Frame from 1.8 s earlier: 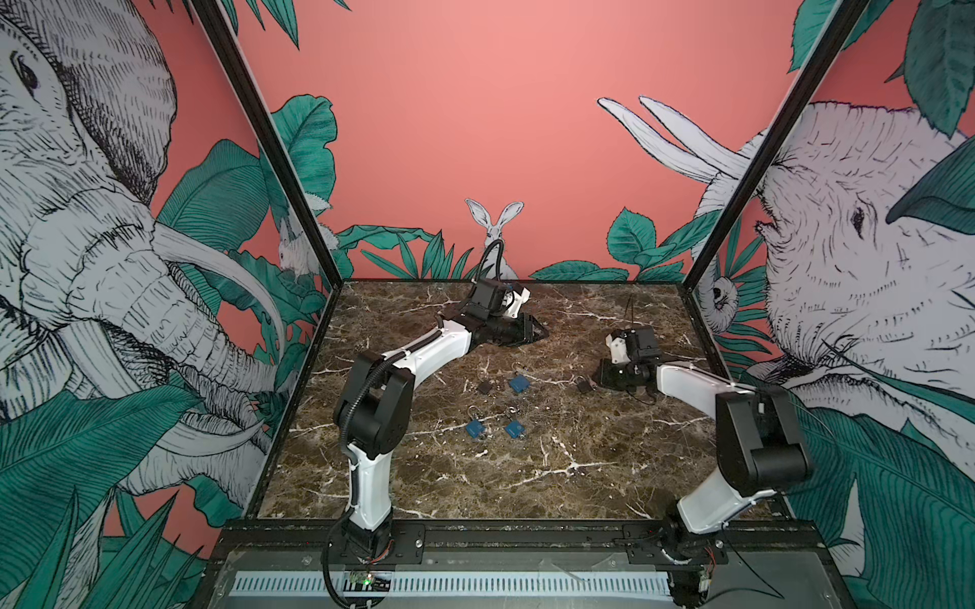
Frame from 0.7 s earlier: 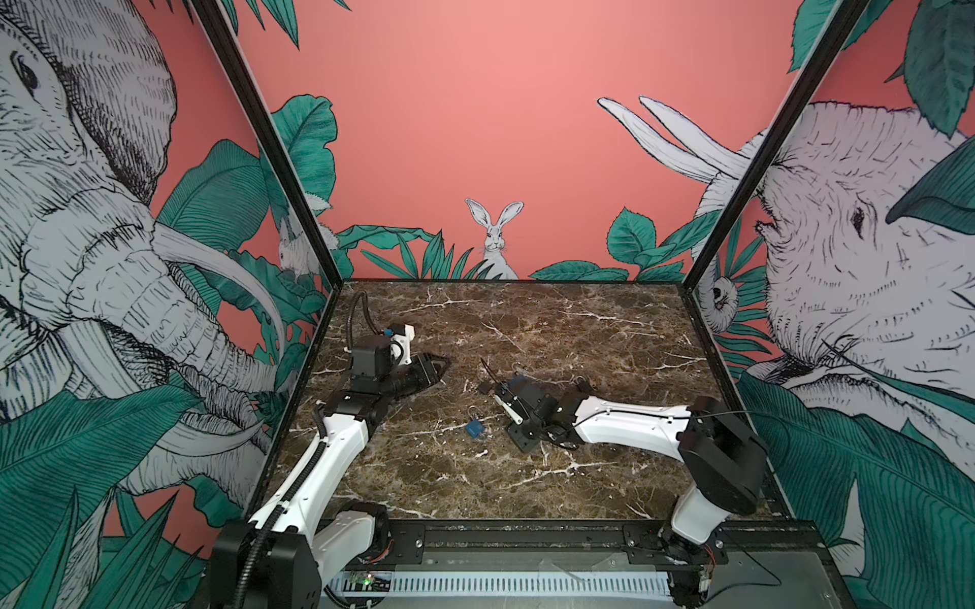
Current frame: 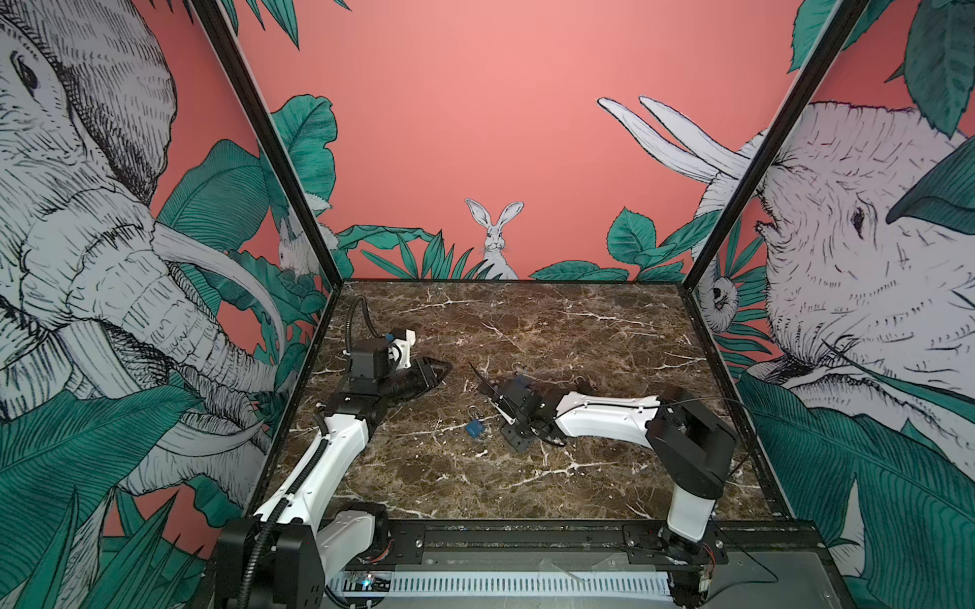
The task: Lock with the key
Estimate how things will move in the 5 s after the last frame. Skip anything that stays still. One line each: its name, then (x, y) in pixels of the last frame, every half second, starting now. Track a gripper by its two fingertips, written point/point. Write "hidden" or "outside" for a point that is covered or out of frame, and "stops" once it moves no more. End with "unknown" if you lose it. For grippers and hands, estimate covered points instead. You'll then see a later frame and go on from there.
robot's left gripper: (441, 370)/(449, 365) (441, 371)/(449, 366) (446, 376)/(454, 372) (483, 375)/(491, 373) (507, 378)/(515, 377) (512, 375)/(518, 374) (517, 373)/(519, 373) (519, 367)/(520, 366) (523, 355)/(524, 354) stops
robot's right gripper: (509, 436)/(520, 426) (508, 434)/(516, 427) (507, 423)/(515, 415) (513, 405)/(522, 396) (514, 404)/(523, 395) (514, 404)/(522, 395) (513, 404)/(521, 396) (528, 400)/(541, 390) (532, 393)/(544, 385) (527, 382)/(534, 376) (525, 379)/(530, 374)

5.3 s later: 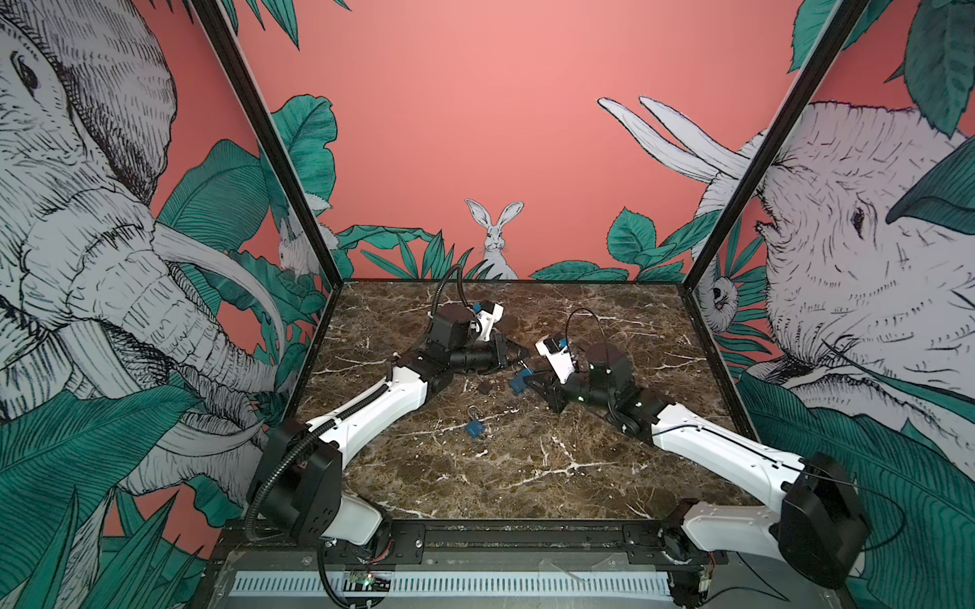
robot's left gripper: (526, 352)/(527, 351) (512, 340)/(522, 338) (518, 343)/(525, 344) (522, 360)/(527, 361) (518, 365)/(524, 366) (516, 366)/(520, 366) stops

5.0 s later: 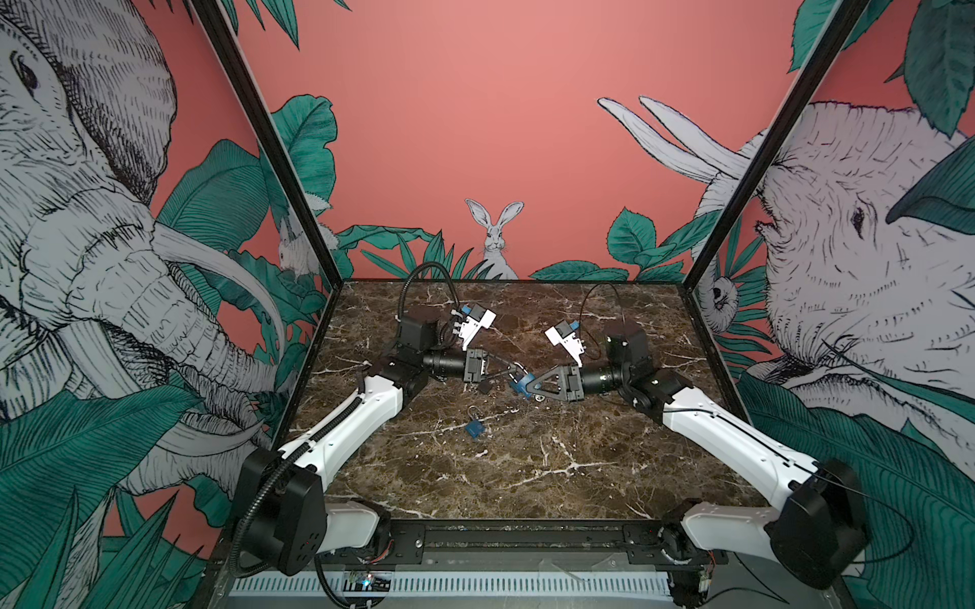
blue padlock with key: (527, 382) (527, 388) (527, 393) (525, 390) (526, 378) (527, 363) stops
robot's left gripper: (513, 367)/(513, 367) (516, 376)/(517, 377) (519, 386)/(520, 386) (516, 384)/(517, 384) (516, 368)/(517, 368) (516, 350)/(517, 350) stops
robot's right gripper: (527, 390)/(527, 390) (528, 395)/(528, 395) (527, 399)/(528, 399) (524, 399)/(525, 399) (524, 390)/(527, 387) (541, 383)/(545, 378) (538, 375)/(540, 373) stops

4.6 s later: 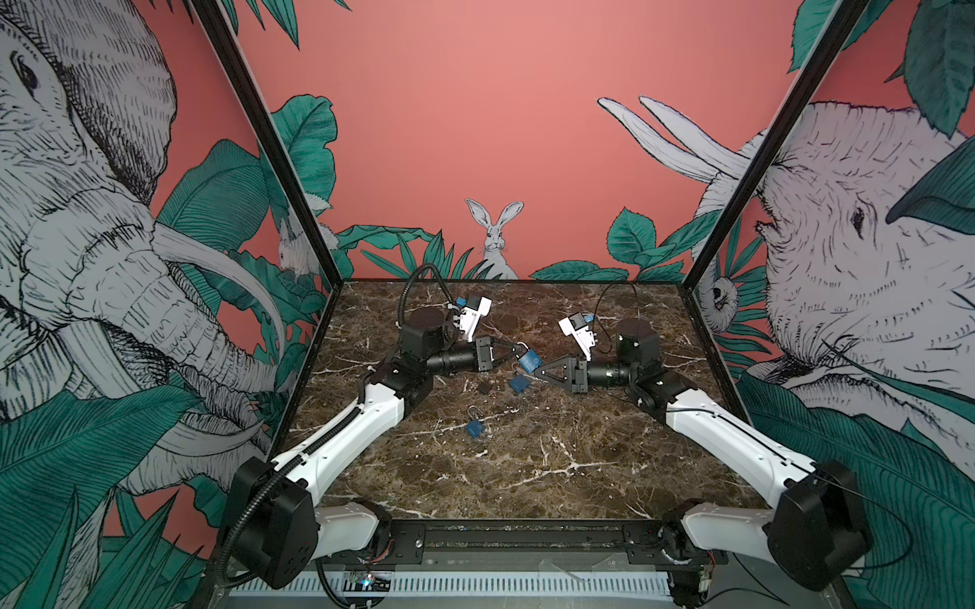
blue padlock with key: (529, 359) (527, 356) (525, 353) (524, 350) (501, 321) (527, 352) (553, 383) (585, 409) (602, 424) stops
robot's left gripper: (516, 346)/(517, 346) (513, 344)/(514, 344) (511, 338)/(511, 337) (508, 334)/(509, 334) (489, 312)/(489, 312) (498, 324)/(499, 324) (539, 373)/(541, 373) (585, 397)/(586, 398) (601, 414)/(603, 414) (604, 415)/(605, 415) (593, 413)/(603, 414)
robot's right gripper: (535, 375)/(535, 374) (535, 374)/(535, 374) (535, 368)/(535, 368) (535, 368)/(535, 368) (538, 383)/(538, 383) (556, 380)/(556, 380) (603, 374)/(603, 374) (630, 381)/(631, 381) stops

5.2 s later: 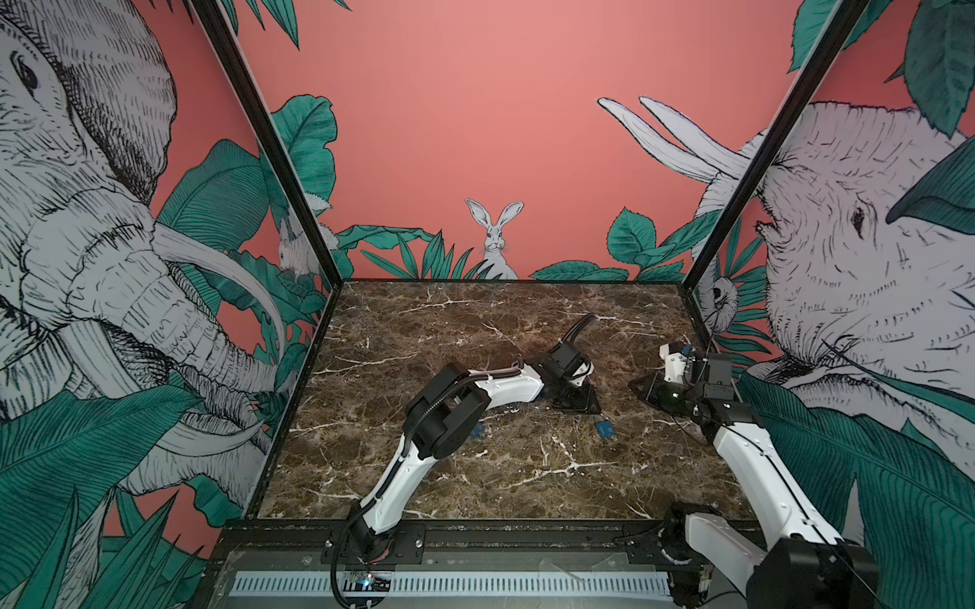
robot's left gripper: (588, 408)/(598, 409) (579, 374)/(588, 375) (548, 361)/(558, 361) (549, 360)/(559, 360) (546, 361)/(556, 362) (497, 356)/(507, 354) (466, 357)/(476, 354) (458, 361)/(467, 357) stops
robot's right gripper: (629, 384)/(629, 384) (618, 403)/(618, 403) (615, 419)/(615, 419) (614, 423)/(614, 423) (612, 418)/(619, 420) (577, 396)/(584, 395) (519, 386)/(533, 380) (509, 382)/(525, 373) (510, 387)/(526, 378) stops

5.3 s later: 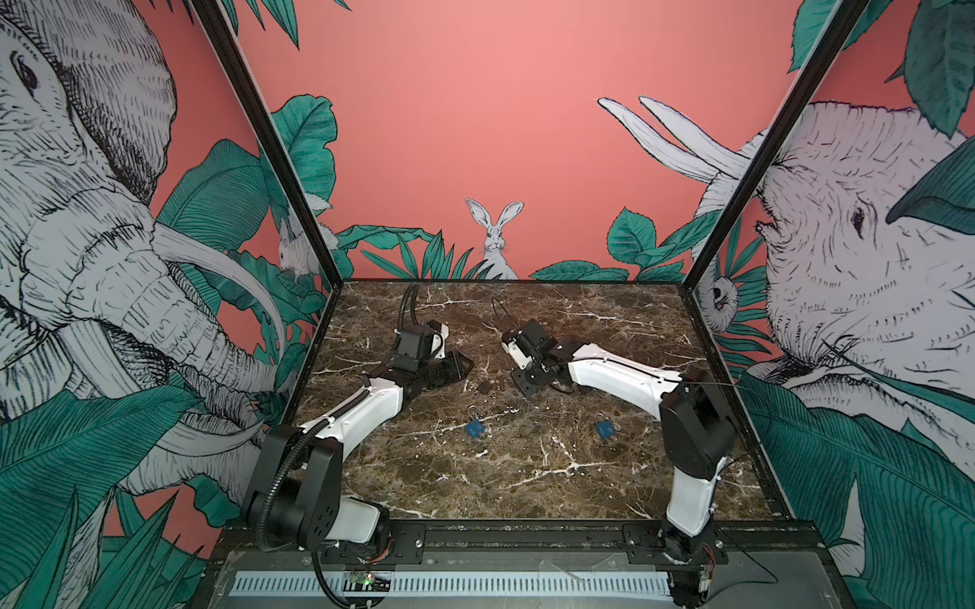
robot's left gripper: (464, 367)/(472, 363) (497, 369)/(505, 366) (504, 370)/(512, 367) (507, 371)/(515, 368) (510, 375)/(517, 371) (513, 373)/(519, 369) (516, 370)/(516, 369) (514, 371)/(515, 370) (513, 352)/(514, 351) (520, 345)/(521, 344) (522, 342)/(523, 341)
robot's right gripper: (516, 385)/(528, 377) (512, 394)/(523, 385) (511, 396)/(522, 387) (512, 397)/(524, 388) (511, 396)/(522, 387) (505, 399)/(516, 389) (505, 397)/(515, 388) (506, 403)/(520, 392) (527, 395)/(540, 385) (515, 386)/(526, 376) (517, 375)/(527, 366)

